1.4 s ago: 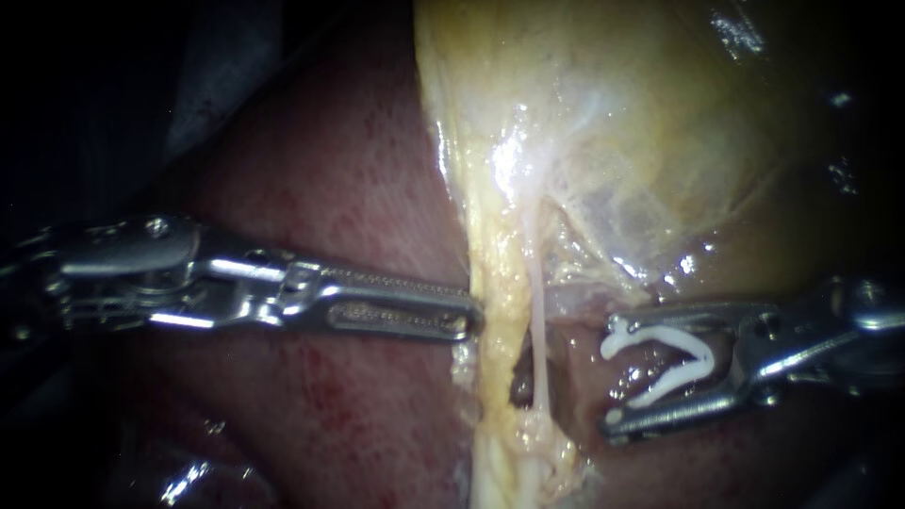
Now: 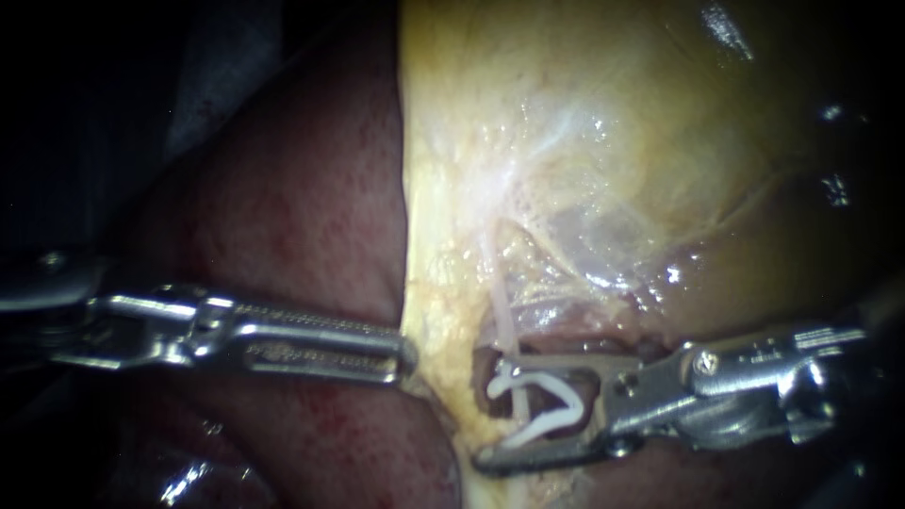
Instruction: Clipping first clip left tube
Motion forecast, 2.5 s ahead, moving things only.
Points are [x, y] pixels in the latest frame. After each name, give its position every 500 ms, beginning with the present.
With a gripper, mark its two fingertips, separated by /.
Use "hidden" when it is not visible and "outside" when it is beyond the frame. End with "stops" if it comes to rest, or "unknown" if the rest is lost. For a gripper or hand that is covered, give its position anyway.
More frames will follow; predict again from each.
white surgical clip: [539, 404] [506, 418] [472, 431] [456, 429] [448, 426] [450, 426]
right gripper: [495, 362]/[474, 461] [460, 382]/[443, 472] [426, 402]/[412, 484] [411, 409]/[404, 454] [404, 412]/[400, 435] [406, 410]/[403, 433]

